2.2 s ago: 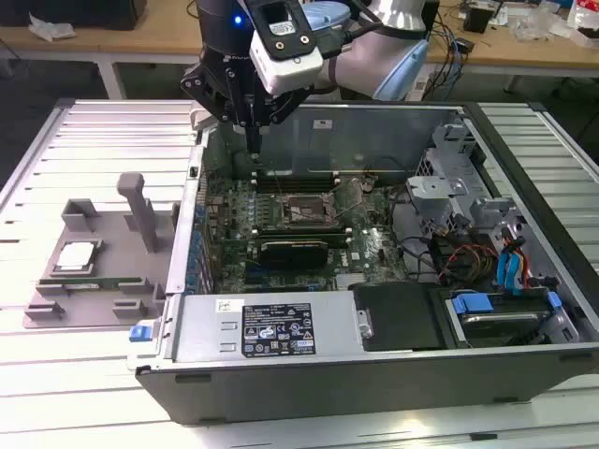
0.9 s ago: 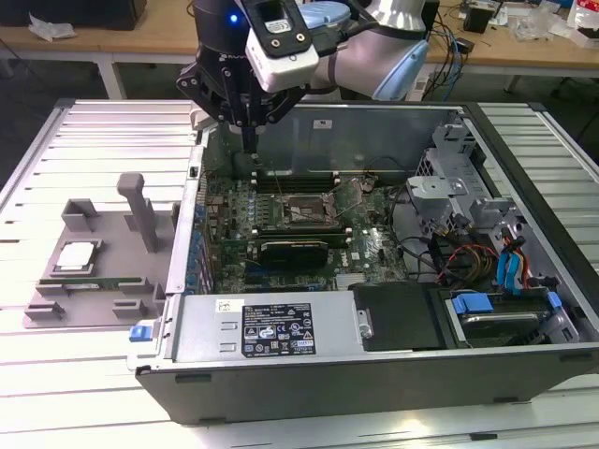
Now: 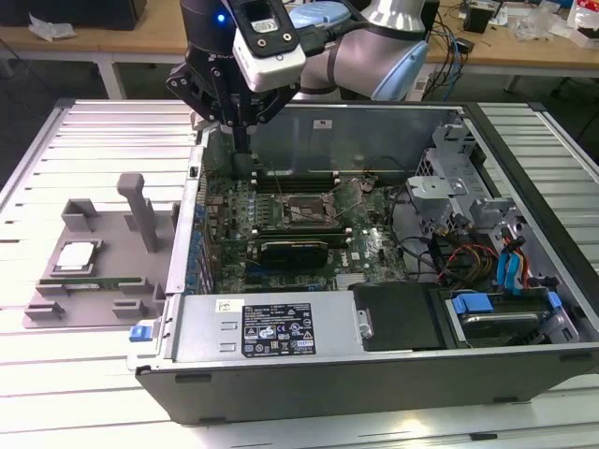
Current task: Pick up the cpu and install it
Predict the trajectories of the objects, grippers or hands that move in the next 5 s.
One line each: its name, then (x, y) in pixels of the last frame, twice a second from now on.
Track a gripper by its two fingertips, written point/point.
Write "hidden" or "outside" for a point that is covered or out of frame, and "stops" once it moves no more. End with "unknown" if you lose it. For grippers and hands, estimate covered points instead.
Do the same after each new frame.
gripper: (245, 154)/(244, 154) (242, 154)/(241, 154) (238, 154)/(237, 154) (232, 154)/(231, 154) (226, 154)/(225, 154) (217, 154)/(216, 154) (212, 154)/(212, 154) (205, 154)/(204, 154) (198, 154)/(198, 154) (191, 154)/(190, 154) (182, 155)/(182, 155)

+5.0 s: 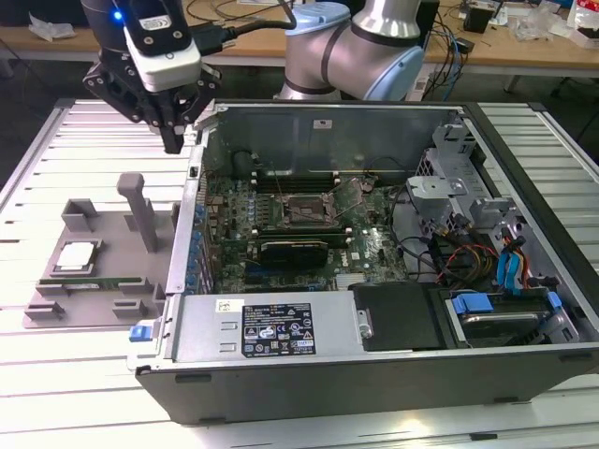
gripper: (182, 155)/(182, 155) (170, 155)/(170, 155) (163, 155)/(162, 155) (156, 155)/(155, 155) (150, 154)/(149, 154) (143, 154)/(143, 154) (129, 155)/(128, 155) (116, 156)/(116, 156) (108, 159)/(107, 159) (99, 165)/(99, 165) (92, 171)/(91, 171)

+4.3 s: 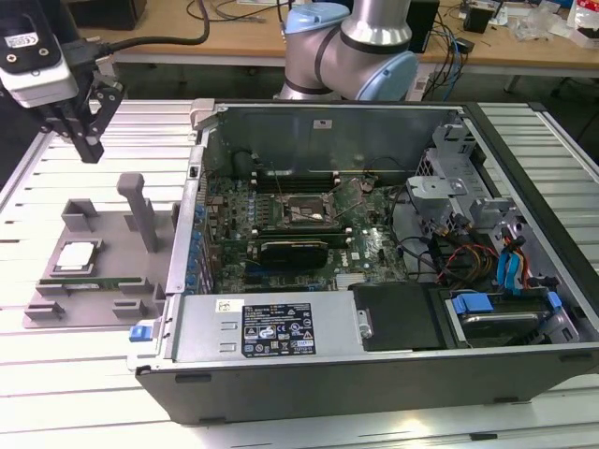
gripper: (103, 162)/(103, 162) (94, 169)/(94, 169) (88, 174)/(87, 174) (80, 181)/(80, 181) (81, 187)/(81, 187) (82, 193)/(82, 193) (80, 196)/(80, 196) stops

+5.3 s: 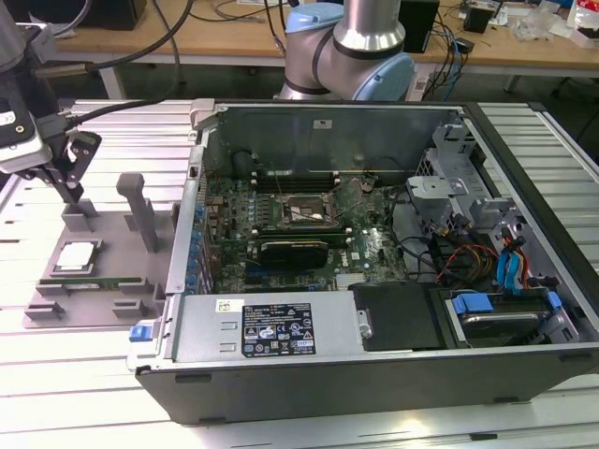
gripper: (81, 202)/(81, 202) (82, 204)/(81, 204) (82, 206)/(82, 206) (80, 210)/(79, 210) (78, 213)/(78, 213) (75, 216)/(74, 216) (71, 218)/(71, 218) (69, 220)/(69, 220) (67, 223)/(66, 223) (67, 228)/(66, 228) (70, 236)/(69, 236)

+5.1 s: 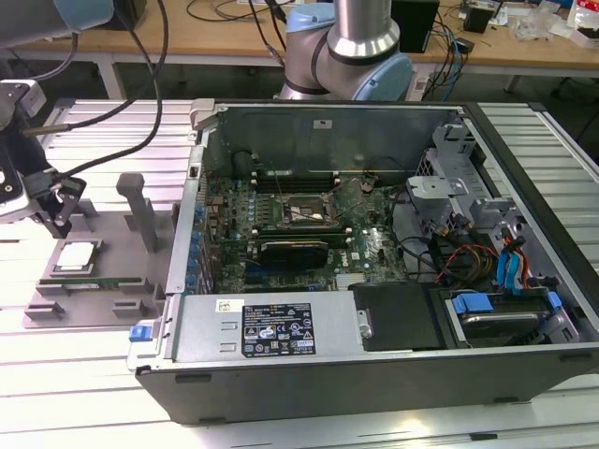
gripper: (70, 236)/(70, 236) (73, 240)/(72, 240) (74, 243)/(73, 243) (75, 248)/(75, 248) (76, 250)/(75, 250) (76, 250)/(75, 250) (90, 249)/(60, 250) (96, 247)/(52, 249) (97, 252)/(54, 253) (100, 255)/(57, 257) (103, 259)/(61, 260)

